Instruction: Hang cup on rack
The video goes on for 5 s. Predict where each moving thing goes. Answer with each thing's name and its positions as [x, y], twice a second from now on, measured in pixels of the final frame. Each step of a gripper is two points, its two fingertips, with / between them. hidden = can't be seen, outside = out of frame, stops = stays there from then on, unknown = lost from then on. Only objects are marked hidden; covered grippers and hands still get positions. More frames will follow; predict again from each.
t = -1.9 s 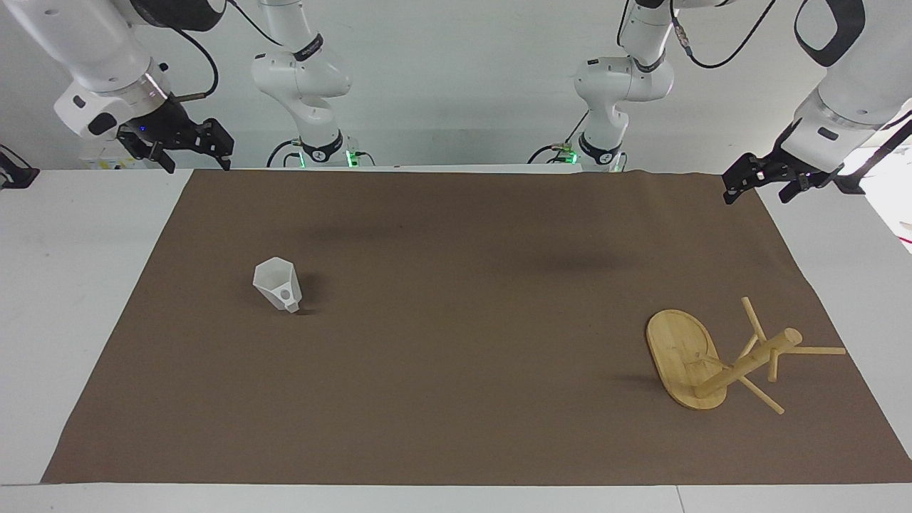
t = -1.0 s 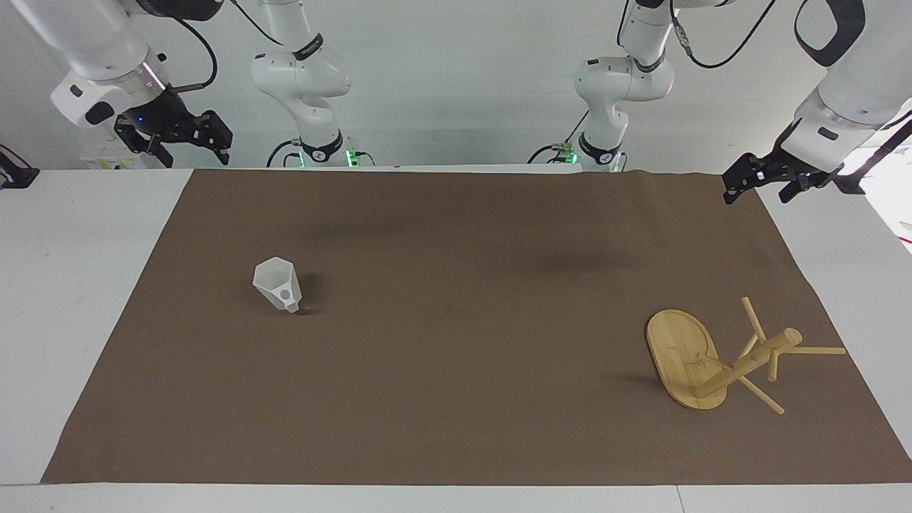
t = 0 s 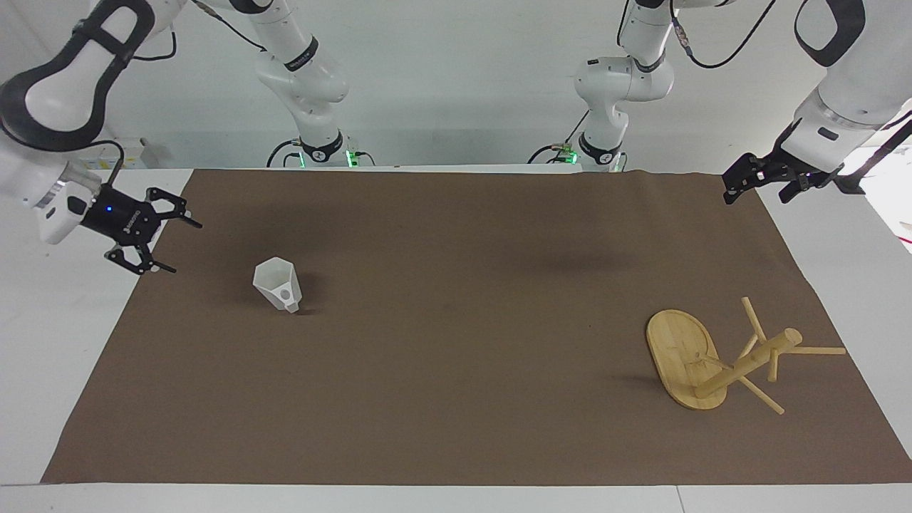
white faceted cup: [278, 284] [278, 284] [278, 284] [278, 284] [278, 284] [279, 283] [280, 281] [285, 282] [308, 290] [381, 303] [439, 302]
left gripper: [201, 227]/[175, 271] [230, 261]/[217, 304] [250, 264]/[242, 303] [266, 266]/[262, 303] [277, 269]/[275, 306] [281, 270]/[282, 304] [284, 271]/[287, 303] [289, 271]/[294, 303] [312, 278]/[316, 313] [387, 288]/[385, 329] [443, 284]/[439, 328]
right gripper: [727, 202]/[782, 201] [727, 202]/[782, 201] [727, 202]/[782, 201] [727, 202]/[782, 201] [727, 202]/[782, 201] [727, 202]/[782, 201] [720, 202]/[777, 202] [702, 203]/[759, 202] [657, 209]/[710, 202] [580, 229]/[625, 213] [496, 259]/[532, 238]

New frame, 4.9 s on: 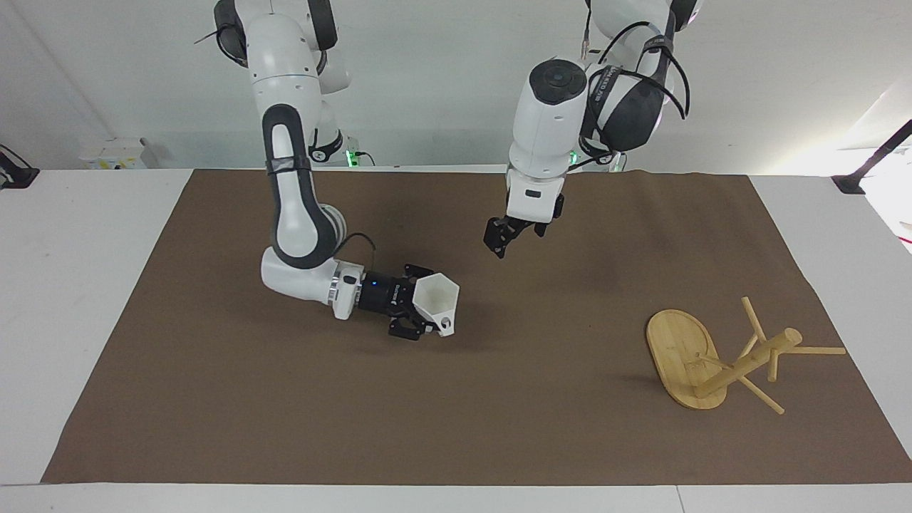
white faceted cup: [436, 302] [455, 303] [466, 304] [467, 304] [468, 308] [487, 309] [558, 320] [616, 326] [652, 330] [659, 337] [676, 346]
left gripper: [440, 284]/[436, 328] [459, 285]/[454, 327] [469, 285]/[463, 326] [469, 285]/[464, 326] [466, 283]/[459, 332] [427, 297]/[414, 346] [354, 304]/[336, 348] [270, 247]/[241, 293] [230, 180]/[179, 206] [228, 163]/[170, 170] [230, 165]/[172, 169]
right gripper: [500, 256]/[539, 235] [473, 271]/[499, 255] [461, 284]/[477, 273] [467, 289]/[475, 282] [471, 291]/[476, 287] [490, 292]/[494, 288] [560, 302]/[564, 299] [616, 309]/[620, 307] [650, 313]/[655, 311] [662, 321]/[666, 318] [677, 330]/[681, 327]

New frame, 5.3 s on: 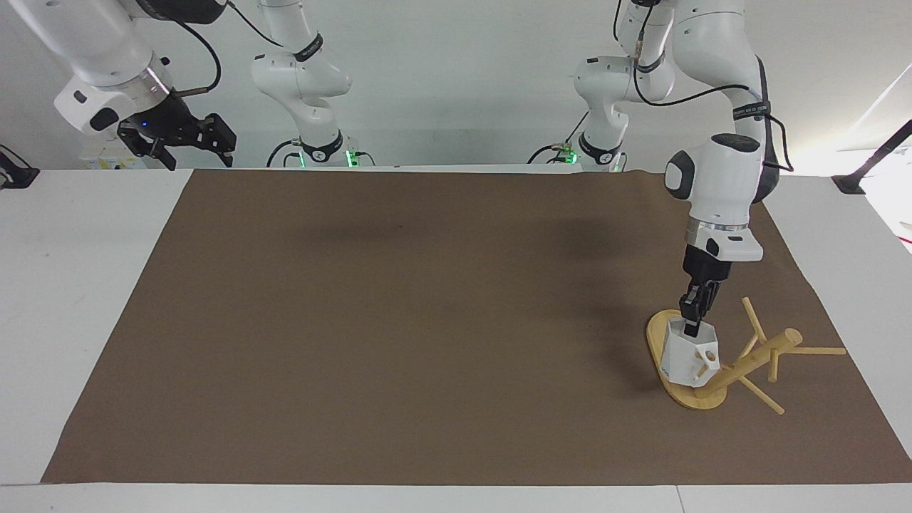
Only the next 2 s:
white faceted cup: [690, 353] [691, 355] [701, 372] stops
right gripper: [688, 336]/[693, 333] [700, 342]/[705, 342] [700, 337]/[708, 338] [718, 281]/[726, 284] [715, 232]/[751, 230]

